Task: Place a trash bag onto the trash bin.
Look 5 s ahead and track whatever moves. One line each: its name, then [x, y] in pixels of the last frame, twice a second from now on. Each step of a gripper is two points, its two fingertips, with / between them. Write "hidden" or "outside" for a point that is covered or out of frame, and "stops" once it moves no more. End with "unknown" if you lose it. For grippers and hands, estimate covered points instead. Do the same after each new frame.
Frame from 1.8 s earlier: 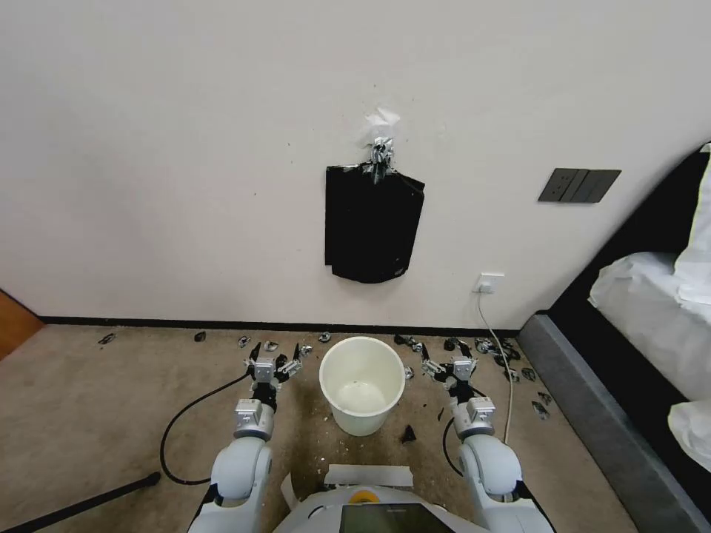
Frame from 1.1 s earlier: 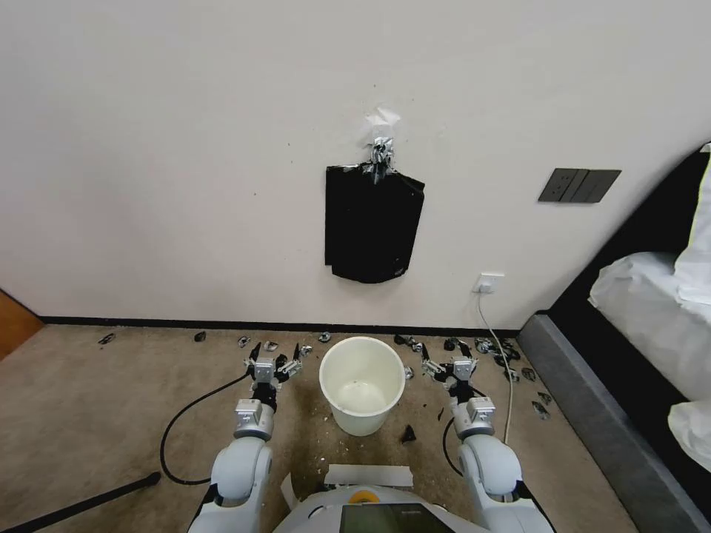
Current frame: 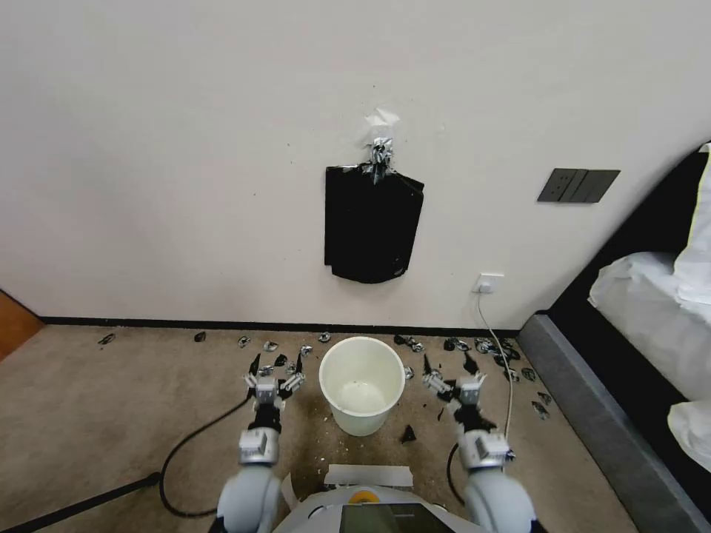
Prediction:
robot's left gripper: [261, 357]/[300, 356] [263, 361]/[304, 362] [258, 363]/[299, 363] [246, 367]/[288, 366] [243, 366]/[286, 365] stops
robot's right gripper: [462, 353]/[423, 356] [459, 356]/[420, 357] [430, 278]/[404, 273] [394, 200]/[381, 178] [387, 197]/[377, 174] [388, 181]/[377, 157] [381, 171]/[369, 147] [379, 172]/[369, 148] [382, 184]/[372, 160] [377, 172]/[368, 148] [380, 175]/[372, 152]

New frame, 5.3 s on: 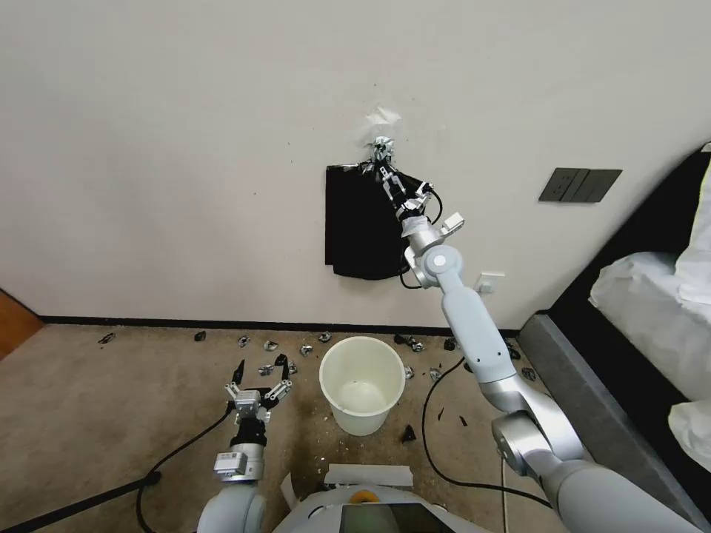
robot's left gripper: [245, 361]/[287, 360] [246, 360]/[287, 358] [244, 360]/[285, 358] [244, 360]/[285, 358] [245, 361]/[286, 359] [245, 361]/[286, 359] [248, 361]/[288, 359] [249, 360]/[289, 358] [256, 356]/[296, 355] stops
robot's right gripper: [388, 180]/[379, 158] [385, 176]/[374, 153] [378, 167]/[367, 144] [378, 163]/[370, 147] [377, 161]/[376, 158] [371, 167]/[371, 166] [365, 194]/[365, 194] [361, 230]/[361, 230] [357, 275]/[356, 275] [356, 291]/[355, 291] [350, 312]/[350, 312]

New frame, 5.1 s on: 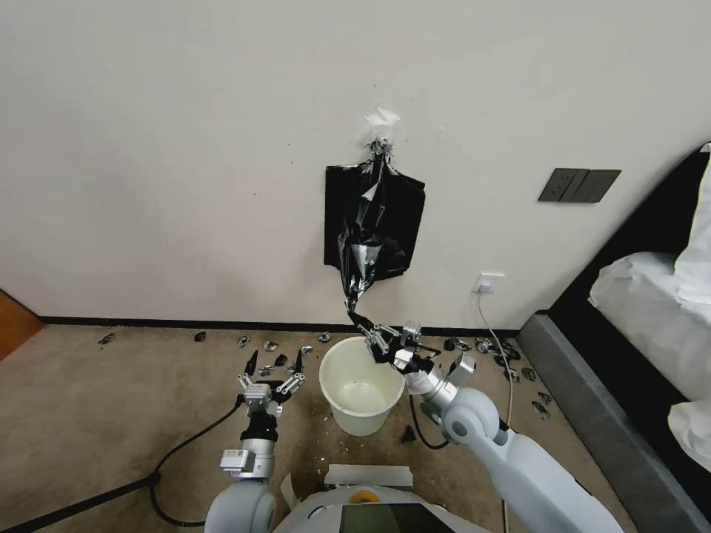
robot's left gripper: [259, 352]/[300, 352] [261, 344]/[304, 345] [262, 271]/[306, 284] [281, 207]/[322, 233] [336, 212]/[366, 245] [342, 210]/[365, 244] [345, 215]/[362, 245] [344, 229]/[350, 241] [341, 223]/[341, 223] [344, 219]/[345, 219] [348, 224]/[349, 224]
robot's right gripper: [349, 314]/[349, 314] [355, 300]/[355, 300] [367, 281]/[367, 281] [349, 285]/[348, 285] [359, 279]/[359, 279] [368, 276]/[367, 276] [368, 273]/[368, 273] [368, 270]/[368, 270] [370, 268]/[370, 268] [413, 234]/[397, 239] [442, 219]/[404, 236]

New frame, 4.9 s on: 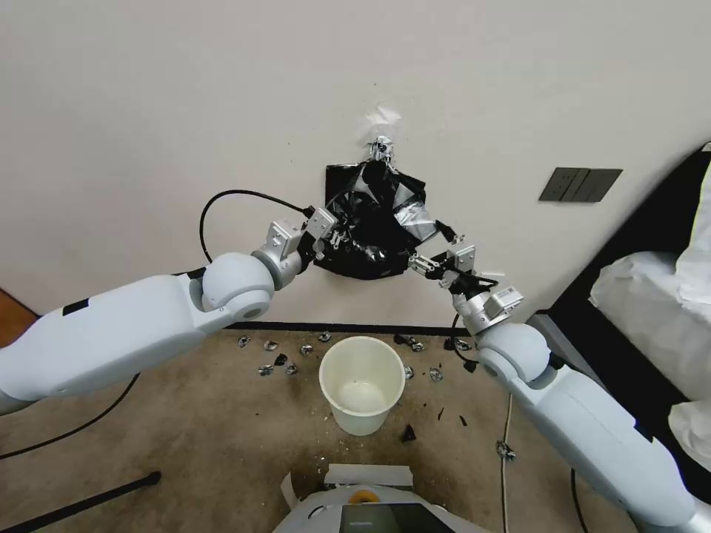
black trash bag: [374, 222] [373, 223] [374, 223] [372, 240] [364, 275] [363, 308] [359, 321] [365, 337] [365, 355] [366, 364] [368, 376]
robot's left gripper: [348, 224]/[348, 224] [350, 222]/[350, 222] [341, 231]/[341, 231] [333, 246]/[333, 246] [335, 259]/[336, 259] [352, 268]/[352, 268] [349, 271]/[349, 271] [362, 286]/[362, 286] [342, 323]/[343, 323] [329, 361]/[330, 361] [327, 392]/[327, 392]
robot's right gripper: [439, 221]/[403, 236] [434, 218]/[408, 230] [419, 228]/[419, 228] [409, 249]/[408, 249] [408, 266]/[407, 266] [413, 291]/[413, 291] [404, 305]/[404, 306] [420, 310]/[420, 310] [413, 345]/[413, 345] [408, 372]/[408, 372] [406, 397]/[406, 397]

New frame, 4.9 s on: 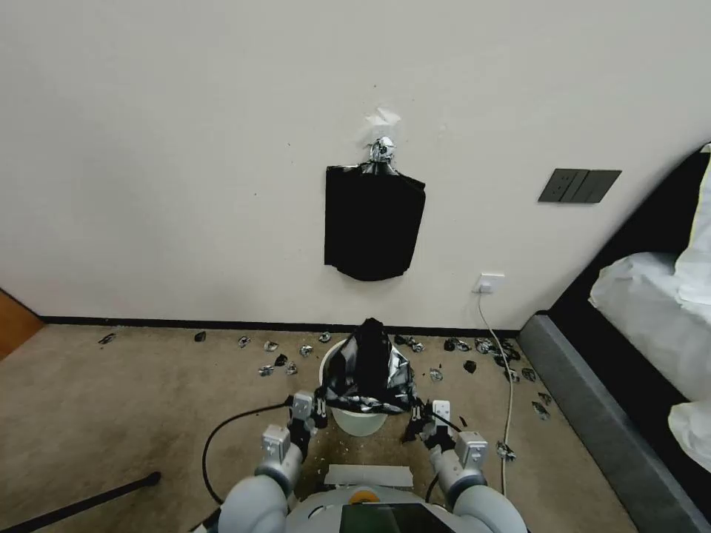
black trash bag: [368, 373] [368, 385] [363, 391] [360, 396] [360, 395] [365, 394] stops
robot's left gripper: [326, 386]/[326, 386] [325, 403]/[325, 403] [320, 408]/[320, 408] [314, 399]/[314, 399] [304, 403]/[317, 404] [293, 401]/[326, 407] [291, 393]/[325, 407] [269, 387]/[305, 400] [247, 371]/[289, 372] stops
robot's right gripper: [409, 393]/[408, 393] [406, 404]/[406, 404] [404, 410]/[404, 410] [407, 406]/[407, 406] [414, 411]/[402, 410] [434, 416]/[401, 415] [438, 412]/[401, 415] [436, 397]/[399, 403] [441, 336]/[408, 342] [409, 324]/[386, 336] [384, 333]/[367, 347]

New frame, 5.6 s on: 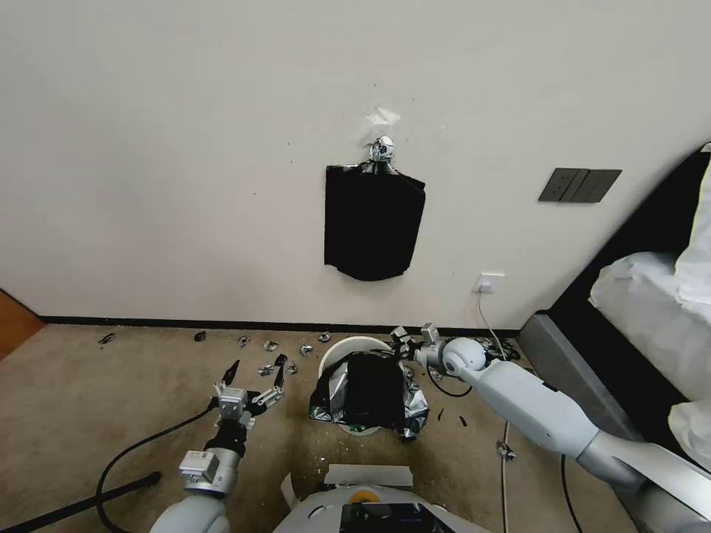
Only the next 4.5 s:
black trash bag: [369, 394] [367, 395] [369, 391] [362, 377] [357, 389] stops
white trash bin: [362, 384] [363, 381] [372, 375] [375, 367] [371, 381] stops
robot's left gripper: [240, 362]/[282, 366] [239, 362]/[282, 365] [243, 355]/[285, 358] [245, 353]/[286, 355] [245, 352]/[286, 355] [249, 354]/[290, 357] [254, 360]/[294, 362] [272, 374]/[312, 378] [280, 380]/[320, 384] [294, 384]/[332, 388]
robot's right gripper: [376, 345]/[370, 351] [377, 343]/[376, 343] [396, 344]/[395, 344] [414, 347]/[412, 346] [410, 369]/[409, 368] [406, 374]/[403, 373] [424, 349]/[402, 348] [384, 335]/[354, 352] [376, 344]/[357, 353] [372, 346]/[370, 347]

